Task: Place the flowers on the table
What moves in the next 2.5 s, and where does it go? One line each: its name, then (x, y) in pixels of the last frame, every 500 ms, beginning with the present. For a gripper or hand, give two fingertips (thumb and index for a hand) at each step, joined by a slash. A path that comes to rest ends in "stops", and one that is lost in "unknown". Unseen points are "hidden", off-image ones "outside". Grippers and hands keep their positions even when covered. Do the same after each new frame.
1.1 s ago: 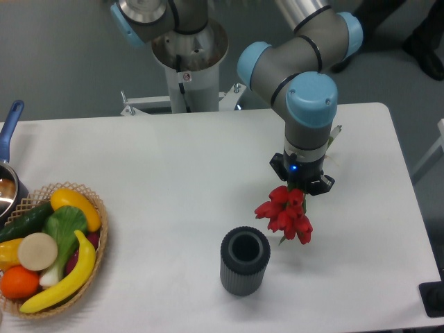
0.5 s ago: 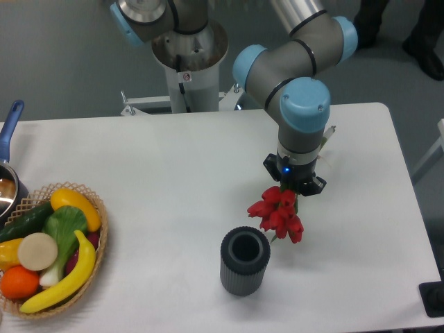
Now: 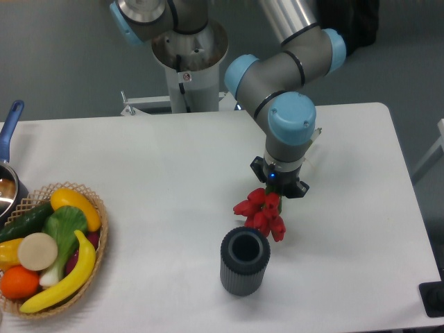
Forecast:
red tulip bouquet: (271, 199) (260, 204) (257, 207) stops
dark gray ribbed vase: (244, 261) (244, 261) (224, 263) (188, 266) (142, 210) (138, 203)
human hand: outside (213, 299)/(271, 289) (198, 296)/(251, 282) (170, 289)/(214, 271) (129, 234)/(169, 214) (112, 317)/(129, 293)
gripper: (278, 196)/(271, 192) (273, 200)/(260, 192) (277, 205)/(258, 193) (289, 205)/(257, 186) (311, 192)/(276, 175) (330, 182)/(296, 162)

